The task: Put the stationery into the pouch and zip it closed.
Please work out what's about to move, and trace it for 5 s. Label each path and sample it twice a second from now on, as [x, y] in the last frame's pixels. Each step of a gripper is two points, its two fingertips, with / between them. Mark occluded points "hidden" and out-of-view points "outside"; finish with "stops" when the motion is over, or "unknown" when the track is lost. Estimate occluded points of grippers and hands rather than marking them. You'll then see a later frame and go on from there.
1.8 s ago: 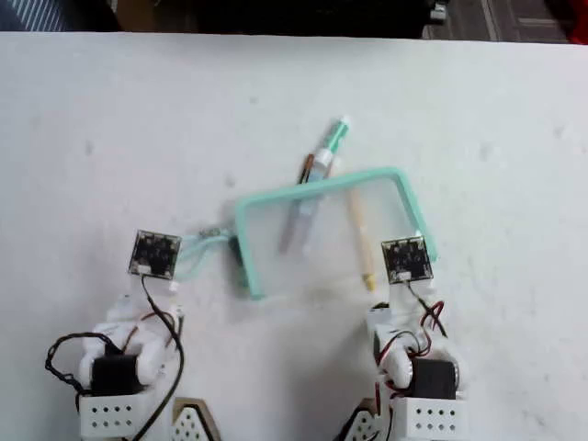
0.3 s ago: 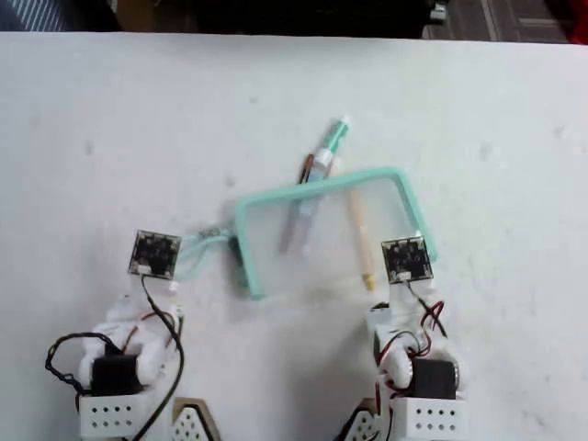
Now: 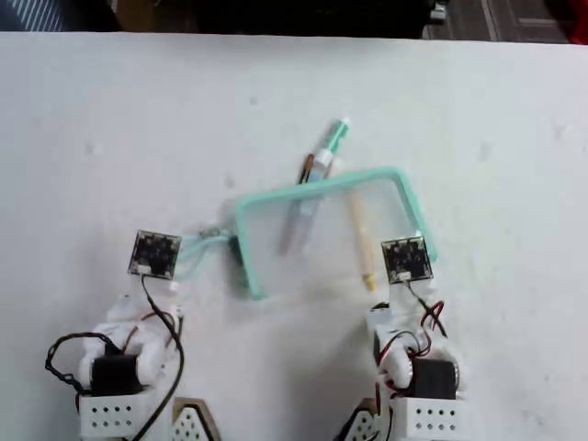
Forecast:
translucent pouch with mint zipper: [334, 233] [334, 233] [334, 233] [334, 233] [334, 233] [334, 233] [334, 233] [334, 233] [334, 233] [351, 235] [372, 236]
left gripper: [164, 281]/[169, 283] [164, 281]/[169, 283] [139, 259]/[145, 260] [118, 237]/[124, 236] [133, 207]/[141, 209] [176, 202]/[186, 204] [158, 203]/[169, 203] [122, 197]/[135, 195] [180, 201]/[192, 201] [190, 179]/[202, 180] [188, 152]/[200, 153]
right gripper: [392, 284]/[399, 283] [392, 284]/[399, 283] [392, 284]/[399, 283] [398, 271]/[405, 270] [408, 269]/[416, 268] [412, 273]/[420, 272] [410, 269]/[418, 267] [402, 264]/[411, 260] [374, 264]/[382, 258] [368, 262]/[376, 255] [367, 260]/[376, 253]

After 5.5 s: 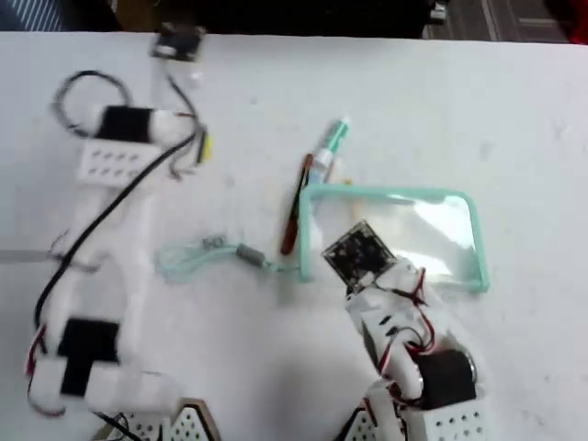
translucent pouch with mint zipper: [392, 238] [392, 238] [392, 238] [392, 238] [390, 236] [383, 225] [317, 224] [303, 214] [299, 202] [300, 195] [292, 198]
yellow pen: [360, 236] [360, 236] [360, 236] [360, 236] [360, 236] hidden [331, 234] stops
left gripper: [187, 124]/[198, 126] [145, 164]/[155, 164] [108, 195]/[116, 194] [95, 192]/[102, 191] [99, 190]/[105, 189] [103, 188]/[109, 187] [103, 188]/[109, 187] [103, 188]/[109, 187] [103, 188]/[109, 187] [110, 188]/[117, 187] [169, 194]/[177, 194]
right gripper: [366, 257]/[375, 251] [301, 246]/[313, 235] [248, 241]/[262, 226] [243, 254]/[256, 240] [242, 239]/[250, 230] [243, 172]/[251, 164] [272, 81]/[283, 73] [284, 66]/[296, 57] [296, 60]/[310, 51] [304, 57]/[318, 47] [280, 69]/[293, 60]

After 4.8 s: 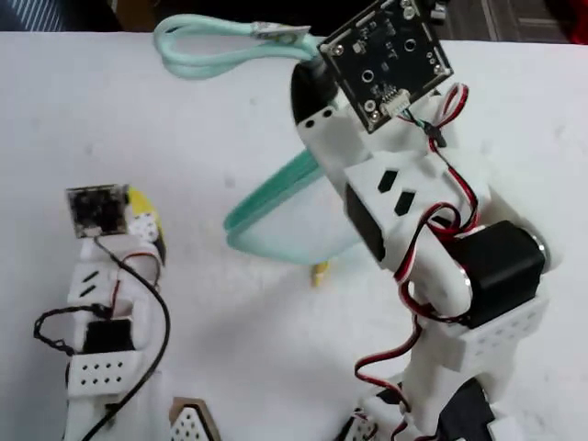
translucent pouch with mint zipper: [307, 195] [283, 202] [300, 211] [285, 250] [311, 257] [338, 263] [329, 269] [323, 283] [324, 286] [326, 285] [329, 307]
left gripper: [121, 186]/[129, 186] [207, 199]/[214, 200] [159, 195]/[166, 196] [144, 213]/[163, 214] [150, 228]/[168, 230] [150, 228]/[168, 230] [172, 246]/[189, 250] [179, 251]/[196, 255] [180, 251]/[196, 256] [178, 230]/[202, 235] [205, 202]/[234, 209]
right gripper: [303, 59]/[317, 50] [256, 80]/[269, 71] [250, 98]/[263, 89] [235, 152]/[246, 142] [282, 180]/[294, 168] [319, 128]/[334, 109] [324, 172]/[339, 157] [310, 205]/[320, 195] [314, 198]/[326, 186] [311, 201]/[325, 184] [286, 247]/[300, 228]

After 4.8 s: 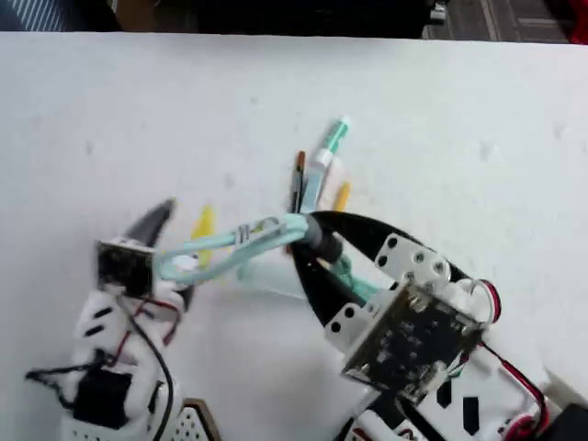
translucent pouch with mint zipper: [326, 287] [334, 339] [332, 343] [312, 326] [298, 294] [295, 284] [293, 280] [291, 276] [289, 272] [287, 282] [280, 261]
left gripper: [174, 198]/[209, 203] [252, 208]/[273, 218] [292, 249]/[309, 266] [253, 227]/[275, 247] [220, 222]/[246, 241] [224, 233]/[254, 258] [234, 245]/[271, 279] [245, 256]/[287, 300] [238, 239]/[277, 283] [247, 247]/[282, 292] [252, 250]/[277, 282]
right gripper: [295, 232]/[309, 213] [273, 271]/[287, 251] [271, 231]/[285, 212] [259, 197]/[273, 179] [230, 175]/[244, 158] [223, 174]/[236, 157] [222, 177]/[236, 160] [221, 181]/[235, 164] [216, 198]/[229, 181] [225, 221]/[239, 203] [231, 229]/[244, 210]

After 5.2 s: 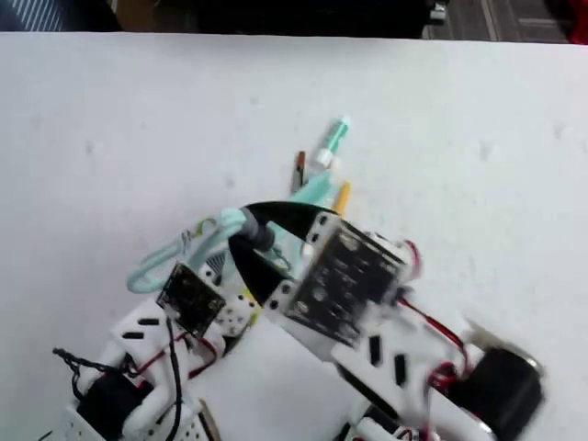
translucent pouch with mint zipper: [276, 243] [220, 195] [220, 202] [223, 211] [224, 211] [226, 212] [228, 213] [229, 213] [231, 212] [222, 209] [222, 209]
left gripper: [250, 245]/[270, 268] [191, 198]/[211, 208] [207, 207]/[230, 217] [211, 219]/[244, 235] [212, 218]/[232, 224] [213, 218]/[230, 222] [213, 218]/[230, 223] [214, 218]/[230, 223] [214, 219]/[231, 223] [209, 215]/[225, 220] [209, 215]/[225, 220]
right gripper: [229, 227]/[243, 208] [204, 157]/[218, 141] [193, 159]/[204, 147] [184, 151]/[195, 139] [186, 124]/[197, 112] [216, 90]/[227, 80] [245, 82]/[269, 64] [265, 89]/[312, 56] [285, 96]/[355, 49] [352, 136]/[390, 121] [339, 180]/[372, 173]

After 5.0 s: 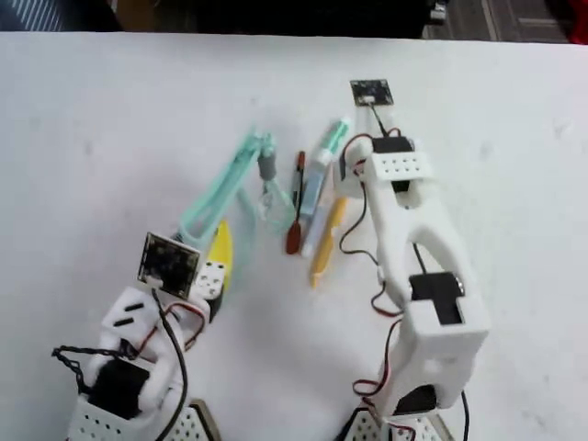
left gripper: [209, 215]/[225, 220] [209, 215]/[225, 220] [209, 215]/[225, 220] [209, 215]/[225, 220] [209, 215]/[225, 220] [209, 215]/[225, 220] [209, 215]/[225, 220] [209, 215]/[225, 220] [209, 215]/[225, 220] [208, 215]/[229, 221] [206, 217]/[244, 227]
right gripper: [339, 180]/[372, 173] [333, 185]/[366, 178] [326, 189]/[361, 183] [322, 192]/[357, 186] [322, 192]/[357, 186] [322, 192]/[357, 186] [331, 193]/[360, 189] [334, 194]/[356, 190] [334, 194]/[347, 192] stops

